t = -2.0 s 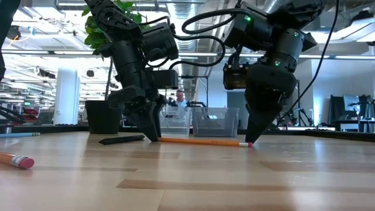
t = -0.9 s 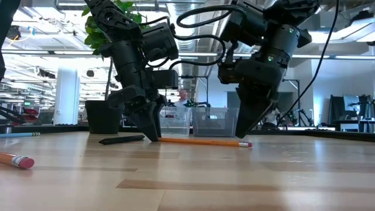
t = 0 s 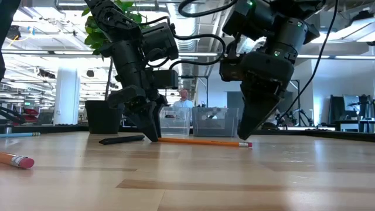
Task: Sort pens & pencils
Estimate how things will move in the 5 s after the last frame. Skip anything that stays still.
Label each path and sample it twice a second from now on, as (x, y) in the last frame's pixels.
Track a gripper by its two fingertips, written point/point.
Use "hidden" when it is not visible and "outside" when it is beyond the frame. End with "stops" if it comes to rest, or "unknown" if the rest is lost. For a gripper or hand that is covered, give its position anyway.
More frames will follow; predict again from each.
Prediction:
robot's left gripper: (155, 146)/(151, 148) (155, 146)/(151, 148) (156, 145)/(152, 147) (156, 144)/(153, 147) (162, 140)/(159, 142) (161, 141)/(159, 142) (160, 150)/(158, 151) (163, 148)/(161, 149) (158, 151)/(157, 151) (158, 151)/(158, 151) (162, 148)/(162, 148)
robot's right gripper: (240, 136)/(241, 138) (242, 149)/(243, 149) (248, 155)/(249, 155) (257, 157)/(257, 156) (257, 156)/(257, 156) (256, 156)/(256, 156) (255, 156)/(255, 156) (255, 156)/(255, 156) (255, 157)/(255, 157) (252, 156)/(252, 155) (249, 122)/(250, 122)

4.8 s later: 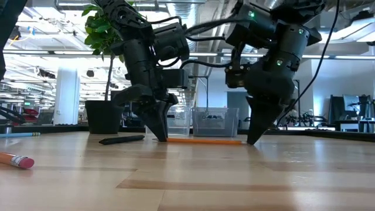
orange pencil: (202, 141) (202, 140) (209, 111) (187, 81) (177, 96) (167, 110) (163, 119) (165, 125) (166, 130) stops
robot's left gripper: (160, 150)/(160, 150) (164, 140)/(164, 140) (177, 113)/(177, 113) (166, 85)/(166, 85) (163, 91)/(163, 91) (157, 113)/(157, 113) (156, 113)/(156, 113) (165, 89)/(165, 89) (169, 76)/(170, 75) (152, 74)/(148, 73) (119, 97)/(113, 98)
robot's right gripper: (248, 142)/(249, 142) (267, 105)/(270, 103) (298, 130)/(302, 126) (312, 138)/(316, 134) (301, 136)/(304, 132) (301, 136)/(304, 132) (301, 136)/(303, 132) (300, 136)/(303, 132) (296, 136)/(295, 132) (264, 101)/(264, 100) (340, 79)/(309, 92)

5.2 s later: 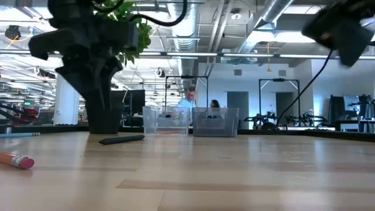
silver-tipped pen: hidden hidden hidden hidden hidden hidden (359, 171) (334, 153) (262, 66) (221, 64) (212, 97)
robot's left gripper: (109, 110)/(103, 111) (114, 109)/(108, 109) (117, 107)/(112, 107) (119, 106)/(114, 106) (123, 105)/(118, 105) (122, 105)/(118, 105) (123, 105)/(118, 105) (122, 105)/(118, 105) (121, 106)/(117, 106) (112, 108)/(107, 108) (101, 108)/(93, 109)
robot's right gripper: outside/(352, 65) outside outside outside outside outside outside outside (280, 70)/(281, 70) (228, 66)/(231, 67) (219, 99)/(222, 100)

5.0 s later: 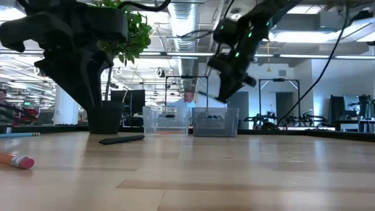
silver-tipped pen: (212, 97) (216, 115) (214, 114) (216, 122) (217, 130) stops
black pen: (122, 139) (122, 139) (122, 139) (122, 139) (122, 139) (122, 139) (122, 139) (124, 139) (126, 140) (130, 140) (136, 139)
robot's left gripper: (101, 108)/(93, 109) (100, 109)/(93, 110) (101, 108)/(93, 110) (102, 108)/(94, 109) (111, 104)/(108, 103) (129, 110)/(136, 108) (118, 120)/(127, 119) (114, 146)/(123, 145) (105, 148)/(105, 149) (107, 149)/(107, 149) (117, 146)/(117, 146)
robot's right gripper: (219, 99)/(222, 100) (220, 119)/(223, 120) (221, 114)/(223, 114) (218, 113)/(225, 115) (223, 58)/(230, 64) (240, 38)/(243, 47) (247, 49)/(250, 55) (247, 49)/(250, 55) (248, 46)/(249, 53) (235, 91)/(229, 92) (224, 116)/(222, 114)

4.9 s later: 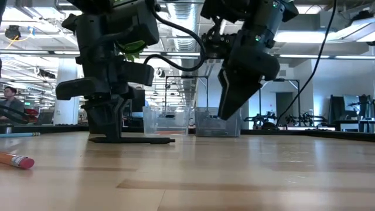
black pen: (132, 140) (148, 132) (174, 94) (183, 76) (192, 57) (200, 39) (205, 35) (209, 30) (213, 30) (216, 50) (220, 69)
robot's left gripper: (116, 147)/(115, 147) (133, 136)/(133, 136) (158, 98)/(158, 99) (162, 66)/(162, 67) (176, 50)/(175, 50) (186, 41)/(185, 41) (193, 32)/(193, 32) (194, 27)/(194, 29) (194, 26)/(193, 30) (191, 18)/(190, 31) (161, 15)/(167, 23)
robot's right gripper: (223, 118)/(220, 116) (238, 109)/(235, 108) (257, 63)/(254, 66) (246, 37)/(248, 45) (228, 22)/(229, 38) (225, 14)/(226, 32) (225, 15)/(226, 33) (225, 21)/(226, 28) (227, 25)/(227, 28) (228, 34)/(228, 36) (231, 67)/(232, 68)

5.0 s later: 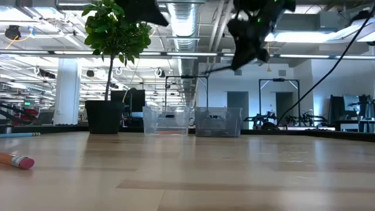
black pen: (220, 69) (215, 110) (215, 128) (216, 131) stops
orange pencil: (16, 161) (16, 161) (16, 161) (16, 161) (16, 161) (16, 161) (16, 161) (25, 158) (47, 153) (70, 148) (101, 144)
robot's left gripper: (161, 15)/(167, 23) (145, 37)/(151, 44) (143, 41)/(148, 48) (122, 70)/(116, 74) (95, 81)/(85, 81) (35, 107)/(9, 110) (9, 116)/outside outside outside (16, 151)/(15, 151) (69, 148)/(69, 148)
robot's right gripper: (231, 67)/(232, 68) (226, 106)/(228, 107) (222, 111)/(226, 112) (223, 68)/(226, 72) (235, 36)/(234, 43) (226, 50)/(224, 56) (206, 54)/(208, 60) (205, 51)/(207, 58) (206, 48)/(207, 56) (206, 48)/(207, 56) (210, 52)/(211, 59)

